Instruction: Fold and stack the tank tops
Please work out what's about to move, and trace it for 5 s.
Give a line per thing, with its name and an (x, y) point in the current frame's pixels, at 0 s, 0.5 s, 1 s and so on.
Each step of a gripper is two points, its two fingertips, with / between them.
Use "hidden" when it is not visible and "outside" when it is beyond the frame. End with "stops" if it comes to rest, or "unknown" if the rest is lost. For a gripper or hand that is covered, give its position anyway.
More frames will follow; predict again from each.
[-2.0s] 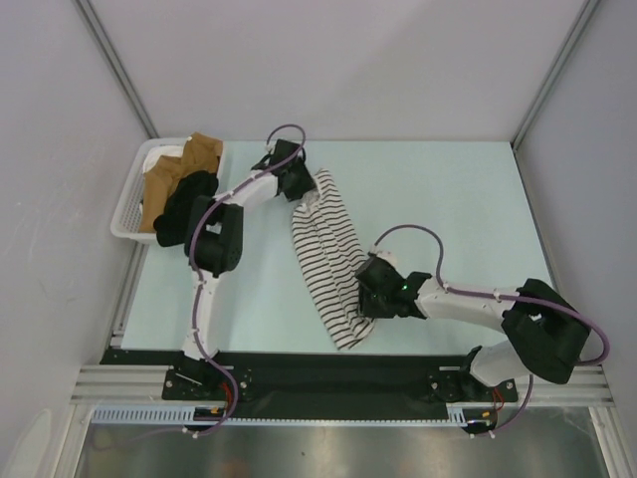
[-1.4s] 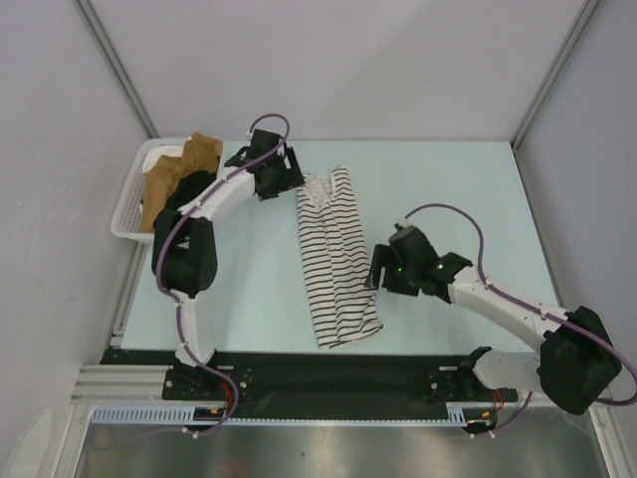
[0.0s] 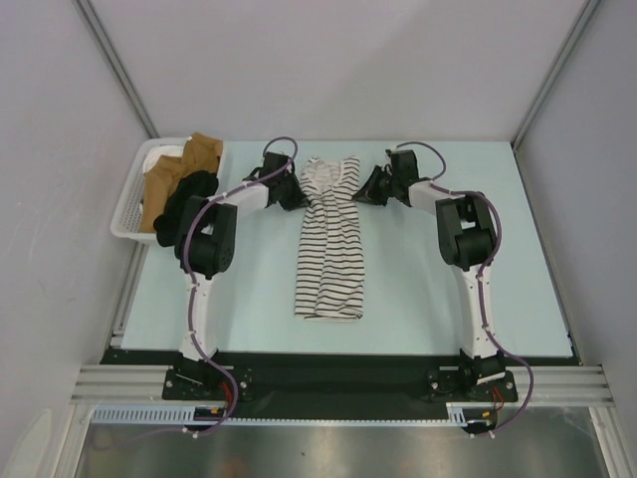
black and white striped tank top: (329, 240) (329, 238) (328, 237) (328, 237) (331, 240) (331, 239) (329, 230) (329, 220) (329, 215) stops
robot's left gripper: (309, 204)/(309, 204) (275, 239)/(295, 229) (288, 299)/(305, 295) (293, 306)/(305, 303) (297, 315)/(299, 314) (293, 323)/(293, 323) (296, 280)/(296, 280) (294, 243)/(294, 243) (295, 227)/(295, 227) (291, 221)/(303, 216) (276, 239)/(297, 230)
robot's right gripper: (355, 198)/(355, 199) (365, 219)/(378, 227) (359, 304)/(374, 307) (355, 311)/(359, 312) (363, 319)/(363, 319) (362, 313)/(362, 313) (356, 268)/(356, 268) (357, 230)/(357, 230) (355, 216)/(355, 216) (352, 209)/(359, 212) (360, 230)/(374, 236)

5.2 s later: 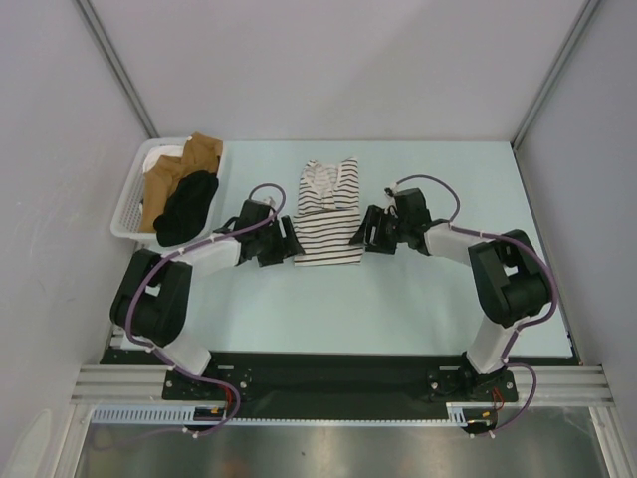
black and white striped tank top: (328, 213) (328, 214) (343, 245) (344, 254) (345, 245) (346, 237) (348, 232) (348, 232) (348, 232) (349, 231) (420, 228)
robot's left gripper: (283, 259)/(303, 252) (302, 265)/(302, 265) (308, 295)/(308, 295) (306, 305)/(306, 305) (306, 265)/(306, 265) (309, 226)/(309, 226) (312, 205)/(319, 202) (291, 210)/(313, 201) (330, 215)/(340, 212) (315, 206)/(327, 200) (282, 177)/(301, 169)
robot's right gripper: (351, 242)/(366, 248) (359, 267)/(359, 267) (371, 301)/(371, 301) (380, 307)/(380, 307) (380, 262)/(380, 262) (379, 221)/(379, 221) (376, 195)/(382, 198) (374, 210)/(393, 222) (370, 211)/(389, 219) (369, 219)/(373, 222) (444, 221)/(444, 221)

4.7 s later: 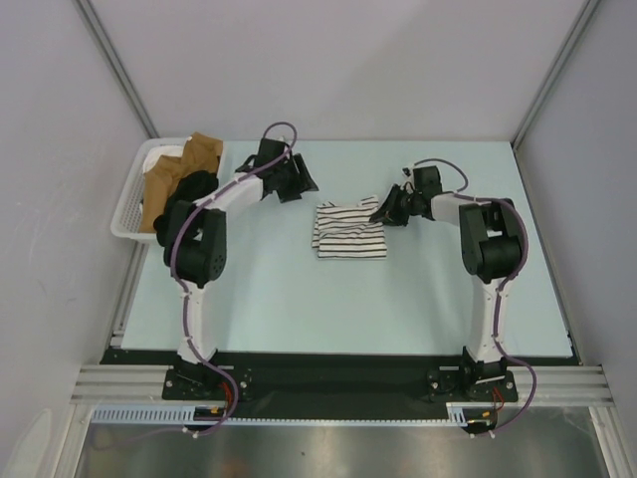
black and white striped tank top: (349, 230) (453, 227) (469, 242) stops
black tank top: (186, 209) (186, 209) (186, 209) (186, 209) (201, 212) (217, 214) (275, 217) (288, 221) (258, 234) (325, 259) (326, 259)
robot's left gripper: (302, 196)/(318, 189) (277, 180)/(296, 171) (192, 186)/(213, 168) (168, 209)/(191, 189) (187, 224)/(187, 224) (205, 178)/(205, 178) (302, 139)/(302, 139) (192, 166)/(192, 166) (337, 187)/(350, 185) (293, 210)/(326, 205) (252, 272)/(280, 266)
robot's right gripper: (373, 220)/(373, 220) (479, 232)/(479, 232) (520, 243)/(521, 274) (502, 205)/(517, 234) (446, 195)/(471, 215) (426, 197)/(453, 210) (407, 197)/(433, 206) (405, 199)/(431, 207) (404, 203)/(430, 210) (375, 241)/(398, 242) (369, 266)/(391, 264)

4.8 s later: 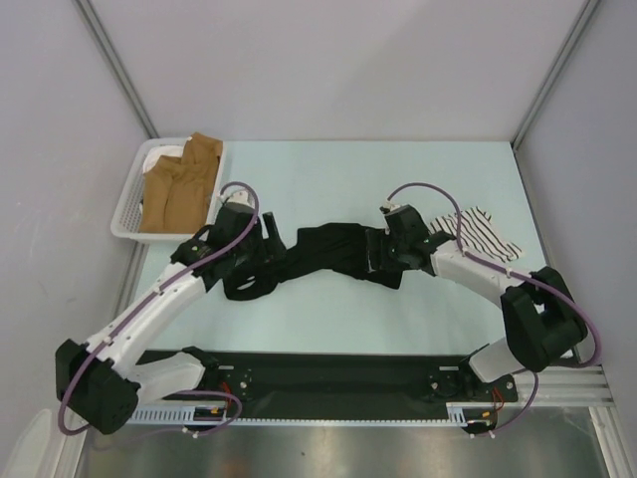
black tank top: (325, 259) (326, 259) (328, 264) (328, 270) (328, 268) (322, 260) (327, 218) (288, 236) (302, 271) (321, 258) (321, 255)
robot's left gripper: (255, 254)/(284, 247) (257, 263)/(284, 257) (253, 260)/(279, 254) (273, 241)/(296, 236) (305, 235)/(316, 233) (308, 213)/(308, 213) (264, 145)/(264, 145) (174, 168)/(174, 168) (213, 197)/(213, 197) (249, 179)/(268, 171) (239, 206)/(270, 195)
robot's right gripper: (367, 266)/(390, 265) (381, 269)/(384, 268) (416, 282)/(416, 282) (396, 283)/(413, 285) (398, 293)/(422, 298) (419, 294)/(419, 294) (417, 225)/(417, 225) (411, 193)/(411, 193) (405, 214)/(405, 214) (396, 152)/(412, 166) (401, 210)/(413, 218)

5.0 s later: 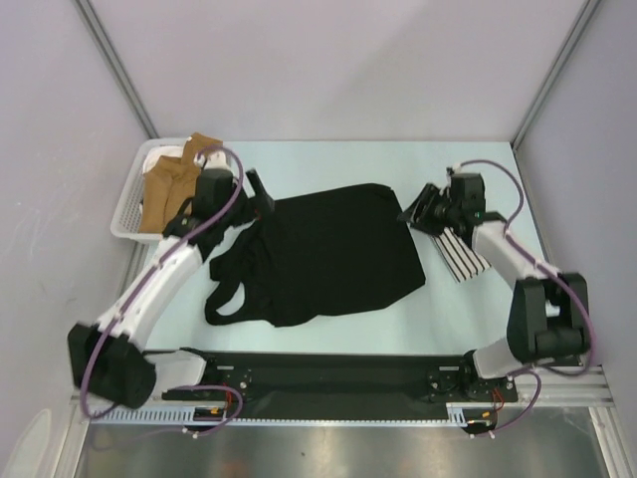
black tank top: (321, 255) (321, 255) (320, 254) (316, 251) (316, 251) (315, 251) (315, 250) (315, 250) (315, 249) (314, 244) (315, 241)
robot's left gripper: (240, 212)/(271, 201) (245, 295)/(273, 285) (254, 285)/(281, 275) (258, 270)/(284, 259) (254, 265)/(280, 255) (252, 276)/(278, 267) (275, 317)/(294, 312) (283, 324)/(296, 321) (292, 318)/(292, 318) (284, 284)/(284, 284) (273, 283)/(273, 283)
robot's right gripper: (401, 217)/(412, 224) (422, 276)/(436, 284) (423, 276)/(423, 276) (407, 235)/(418, 241) (408, 248)/(414, 252) (405, 254)/(405, 254) (421, 248)/(421, 248) (419, 250)/(419, 250) (418, 249)/(418, 249) (424, 239)/(424, 239) (429, 237)/(429, 237)

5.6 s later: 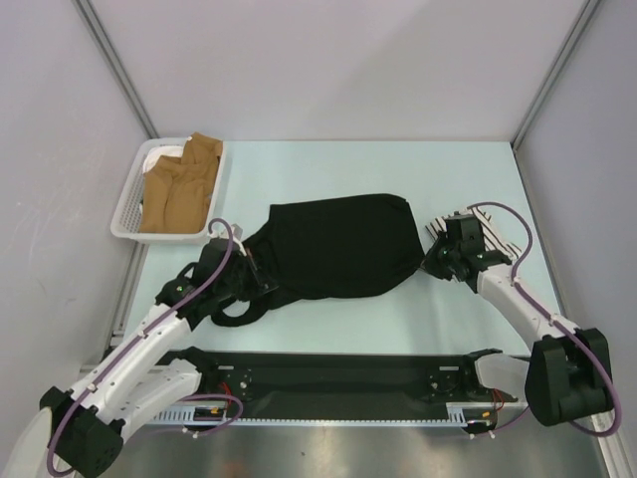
black tank top: (323, 252) (317, 227) (313, 202) (379, 244) (423, 296) (414, 311) (416, 311) (417, 311) (416, 309) (393, 283) (320, 208)
robot's left gripper: (275, 284)/(275, 284) (263, 251)/(263, 251) (241, 164)/(241, 164) (168, 187)/(168, 187) (255, 201)/(259, 200) (346, 276)/(362, 286) (426, 308)/(442, 321) (436, 318)/(449, 327) (432, 322)/(433, 322) (345, 242)/(345, 242) (249, 170)/(249, 170)
robot's right gripper: (419, 265)/(419, 265) (419, 232)/(419, 232) (421, 167)/(421, 167) (468, 170)/(468, 170) (418, 188)/(418, 188) (430, 198)/(430, 198) (442, 196)/(442, 196) (444, 196)/(444, 196) (443, 197)/(443, 197) (446, 192)/(446, 192) (432, 137)/(432, 137)

